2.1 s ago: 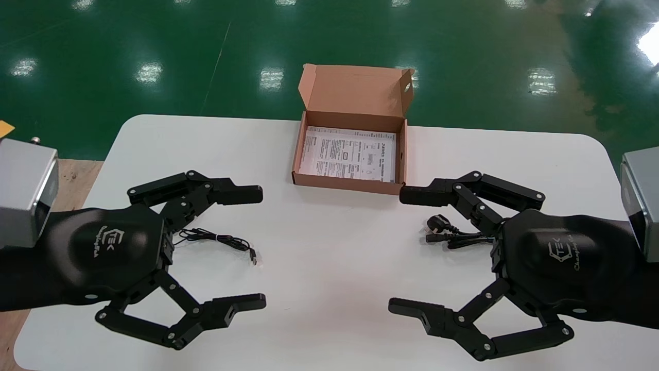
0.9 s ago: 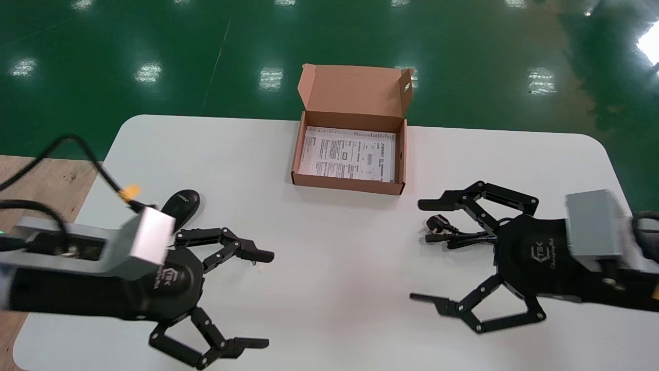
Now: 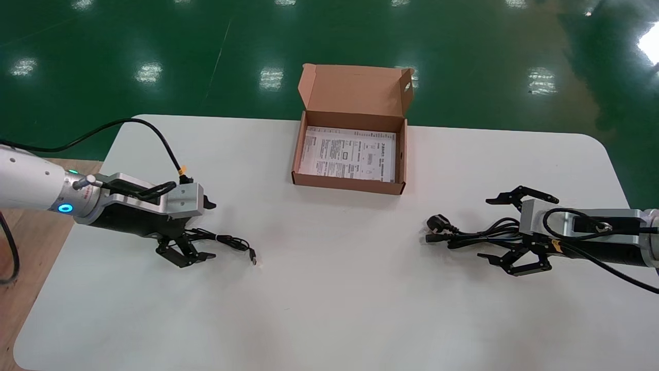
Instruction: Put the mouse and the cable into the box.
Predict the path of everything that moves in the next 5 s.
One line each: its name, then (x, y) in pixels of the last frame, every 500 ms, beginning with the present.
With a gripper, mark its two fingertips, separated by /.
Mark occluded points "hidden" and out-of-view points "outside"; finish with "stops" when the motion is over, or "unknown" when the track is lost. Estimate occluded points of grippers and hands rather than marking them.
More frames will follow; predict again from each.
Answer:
black wired mouse: (180, 210) (180, 210) (180, 210) (180, 210) (180, 210) (198, 165) (243, 51) (222, 6) (225, 17) (239, 37) (253, 58)
black bundled power cable: (476, 233) (476, 233) (476, 233) (475, 230) (474, 224) (452, 184) (398, 92) (357, 94) (351, 114) (353, 132) (355, 150)
robot's left gripper: (211, 259)/(215, 219) (207, 260)/(211, 221) (207, 259)/(211, 222) (211, 255)/(213, 227) (214, 247)/(215, 236) (218, 185)/(218, 181) outside outside outside outside outside
robot's right gripper: (485, 243)/(492, 202) (486, 242)/(492, 203) (486, 242)/(491, 204) (483, 236)/(487, 209) (482, 227)/(484, 217) (481, 184)/(482, 180) (421, 89)/(422, 85) (366, 101)/(366, 97) (357, 132)/(358, 128) (356, 139)/(356, 133) (396, 101)/(401, 85)

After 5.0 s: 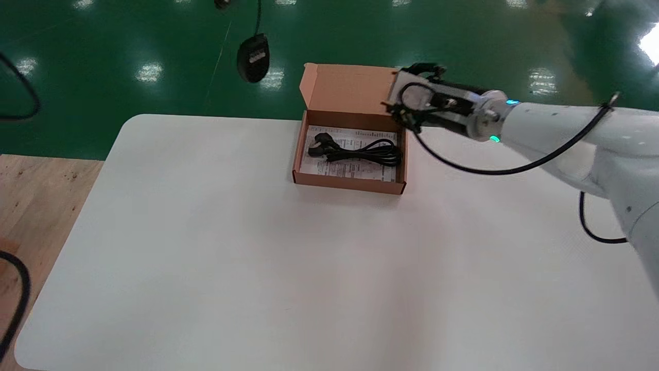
black wired mouse: (253, 58) (349, 118) (348, 134) (353, 133) stops
robot's left gripper: outside (341, 51)/(340, 47) (349, 120)/(348, 116) (344, 144)/(344, 141) (332, 144)/(332, 141) (329, 144)/(329, 139) (333, 153)/(330, 138) (334, 166)/(321, 134) (318, 180)/(299, 135) (287, 223)/(273, 161) (251, 309)/(251, 219)
robot's right gripper: (396, 101)/(401, 85) (487, 59)/(504, 21) (570, 51)/outside (585, 58)/(618, 4) (595, 70)/(627, 16) (597, 73)/(628, 20) (571, 74)/(604, 21) (514, 85)/(548, 34) (465, 117)/(495, 65) (424, 191)/(443, 129) (403, 300)/(408, 212)

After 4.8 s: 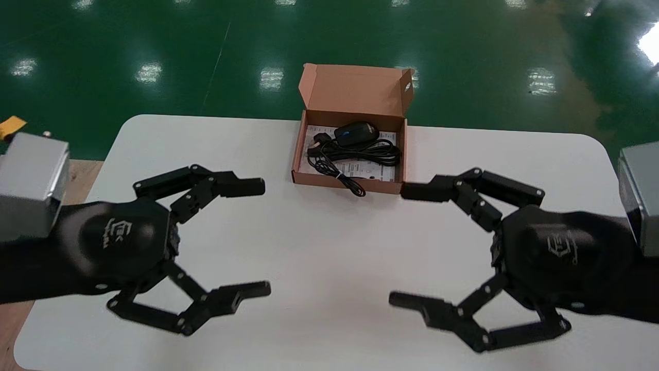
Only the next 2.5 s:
robot's left gripper: (262, 279)/(258, 199) (249, 313)/(250, 222) (253, 302)/(252, 214) stops
robot's right gripper: (407, 265)/(417, 187) (403, 302)/(408, 214) (405, 291)/(411, 206) stops

